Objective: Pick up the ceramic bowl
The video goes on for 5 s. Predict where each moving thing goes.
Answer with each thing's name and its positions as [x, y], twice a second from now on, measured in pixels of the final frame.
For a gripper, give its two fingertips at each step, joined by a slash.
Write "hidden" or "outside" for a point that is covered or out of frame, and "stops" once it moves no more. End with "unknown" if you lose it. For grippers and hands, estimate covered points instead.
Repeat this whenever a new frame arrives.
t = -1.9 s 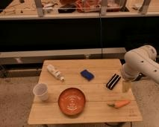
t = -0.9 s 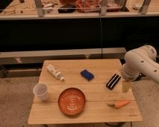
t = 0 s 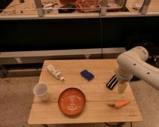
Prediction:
robot's right gripper: [119, 93]/[113, 75] [115, 95]/[108, 77] [114, 95]/[104, 78] [112, 96]/[100, 79] [110, 95]/[97, 80] [107, 94]/[92, 81] [106, 94]/[89, 83] [103, 95]/[86, 86] [101, 96]/[83, 89] [99, 97]/[81, 91] [97, 98]/[80, 93]

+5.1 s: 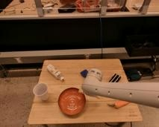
robot's right gripper: [97, 98]/[80, 94] [96, 100]/[79, 96] [95, 100]/[79, 97] [94, 100]/[78, 96] [94, 100]/[77, 96] [93, 100]/[77, 96] [93, 99]/[76, 95] [92, 99]/[76, 95] stops

